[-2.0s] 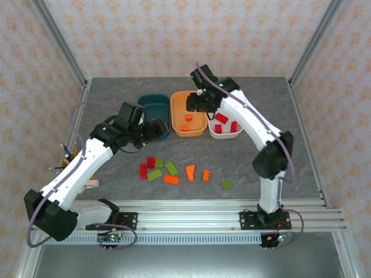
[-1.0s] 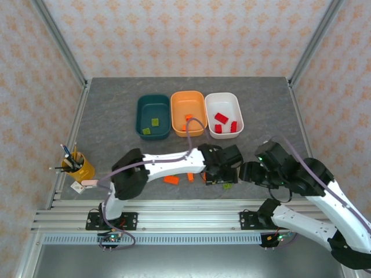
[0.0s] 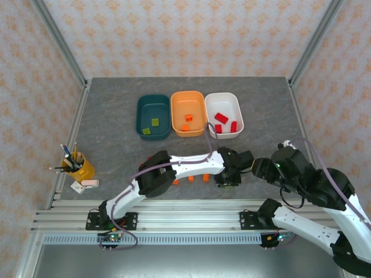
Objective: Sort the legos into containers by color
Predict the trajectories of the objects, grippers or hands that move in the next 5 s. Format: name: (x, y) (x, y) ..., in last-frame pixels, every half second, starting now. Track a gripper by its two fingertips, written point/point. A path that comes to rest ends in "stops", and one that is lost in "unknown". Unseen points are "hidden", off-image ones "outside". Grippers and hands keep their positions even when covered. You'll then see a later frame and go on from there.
green square brick: (228, 184) hidden (150, 123) (154, 130) (156, 132) stops
small narrow orange brick: (206, 175) (206, 175) (206, 175) (206, 175) (206, 175) (206, 175) (206, 175) (202, 159) (197, 138) (193, 126) hidden
robot's left gripper: (224, 185)/(231, 184) (203, 145)/(210, 143) (153, 121)/(159, 118) (153, 132)/(159, 130) (150, 130)/(161, 127) (156, 140)/(172, 138) (148, 162)/(164, 159) (149, 161)/(164, 157) (150, 133)/(165, 125) (152, 127)/(166, 119) (145, 132)/(159, 123)
robot's right gripper: (255, 165)/(269, 170) (235, 151)/(249, 155) (189, 131)/(203, 134) (185, 123)/(197, 127) (193, 130)/(206, 134) (205, 166)/(217, 168) (203, 174)/(212, 175) (204, 167)/(209, 167) (195, 120)/(199, 120) (190, 126)/(196, 126) (189, 115)/(198, 116)

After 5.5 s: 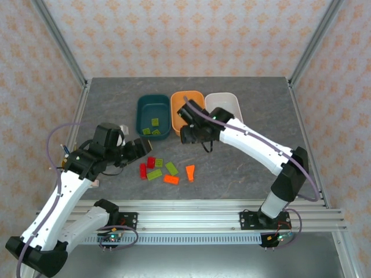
orange wedge brick: (190, 173) (190, 173) (190, 163) (190, 142) hidden (194, 115) stops
orange rectangular brick: (171, 180) (171, 180) (171, 180) (171, 180) (171, 180) (171, 180) (171, 180) (171, 181) (170, 183) (173, 193) (173, 193)
robot's left gripper: (135, 155)/(149, 147) (139, 182)/(152, 174) (140, 182)/(152, 174) (146, 155)/(158, 146) (160, 123)/(172, 113) (158, 127)/(170, 117) (144, 133)/(158, 124) (127, 167)/(141, 158) (129, 179)/(141, 169) (130, 178)/(142, 169) (133, 174)/(145, 164)
robot's right gripper: (186, 137)/(198, 136) (186, 174)/(199, 172) (188, 175)/(193, 175) (189, 128)/(194, 128) (193, 111)/(197, 111) (191, 111)/(199, 111) (183, 102)/(193, 101) (169, 163)/(180, 157) (169, 172)/(179, 166) (169, 168)/(174, 165) (154, 125)/(159, 124)

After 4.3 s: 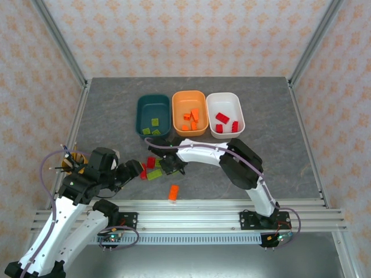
green square brick: (156, 133) (156, 133) (155, 133) (153, 135) (150, 136) (150, 137) (150, 137) (150, 137) (150, 137) hidden (150, 137)
orange rectangular brick: (173, 193) (173, 193) (173, 193) (173, 193) (173, 193) (173, 193) (173, 193) (171, 193) (174, 184) hidden hidden
green rectangular brick: (174, 171) hidden hidden hidden (160, 125) stops
robot's left gripper: (129, 179)/(142, 169) (131, 176)/(144, 166) (133, 173)/(146, 163) (133, 172)/(146, 162) (130, 173)/(143, 164) (131, 188)/(144, 180) (132, 191)/(145, 184) (131, 194)/(144, 187) (131, 194)/(144, 187) (144, 161)/(156, 152) (160, 127)/(171, 117)
robot's right gripper: (170, 169)/(176, 166) (161, 147)/(166, 146) (159, 123)/(167, 122) (155, 120)/(166, 118) (168, 159)/(181, 157) (169, 184)/(182, 185) (167, 190)/(179, 192) (169, 191)/(178, 193) (172, 190)/(175, 191) (189, 119)/(191, 120) (195, 109)/(198, 109)

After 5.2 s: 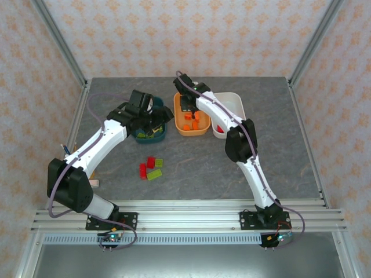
robot's left gripper: (160, 127)/(172, 118) (156, 127)/(169, 118) (142, 134)/(156, 126) (137, 159)/(151, 153) (149, 169)/(162, 166) (149, 168)/(164, 170) (150, 170)/(163, 173) (150, 175)/(164, 177) (150, 177)/(166, 179) (147, 180)/(160, 182) (152, 181)/(162, 182)
robot's right gripper: (190, 107)/(193, 106) (186, 104)/(188, 104) (179, 90)/(186, 92) (176, 130)/(184, 129) (192, 162)/(200, 161) (193, 163)/(201, 162) (194, 163)/(204, 163) (195, 164)/(205, 164) stops

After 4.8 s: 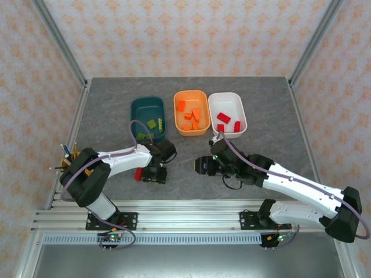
green rectangular brick: (153, 178) (157, 177) (161, 177) (164, 159) (154, 124) (148, 118) (144, 114) stops
robot's left gripper: (152, 181)/(160, 182) (152, 178)/(165, 179) (158, 178)/(163, 178) (166, 161)/(171, 161) (150, 124)/(155, 123) (147, 114)/(151, 113) (131, 116)/(145, 110) (95, 167)/(110, 156) (87, 187)/(102, 175) (86, 190)/(102, 178) (92, 186)/(108, 175)
robot's right gripper: (197, 165)/(206, 165) (197, 165)/(206, 165) (198, 165)/(209, 165) (202, 157)/(217, 162) (174, 133)/(188, 138) (162, 121)/(175, 127) (151, 143)/(164, 142) (131, 175)/(145, 172) (133, 176)/(146, 176) (135, 171)/(142, 171) (136, 166)/(142, 166)

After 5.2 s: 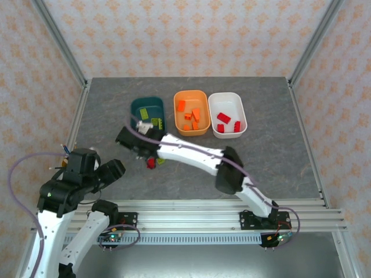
green square brick: (160, 159) (160, 159) (160, 159) (160, 159) hidden hidden hidden hidden hidden hidden (146, 125)
robot's left gripper: (107, 176)/(121, 167) (153, 145)/(167, 139) (178, 120)/(192, 114) (171, 134)/(184, 127) (164, 166)/(177, 157) (160, 165)/(173, 157) (156, 165)/(167, 158) (158, 162)/(165, 158) (158, 147)/(164, 144) (144, 120)/(150, 118) (143, 126)/(149, 124)
robot's right gripper: (141, 149)/(147, 149) (215, 104)/(220, 106) (223, 101)/(227, 104) (221, 102)/(229, 108) (199, 116)/(212, 119) (205, 143)/(218, 146) (203, 144)/(215, 147) (199, 145)/(211, 148) (193, 139)/(204, 141) (180, 121)/(189, 125) (174, 121)/(184, 126)

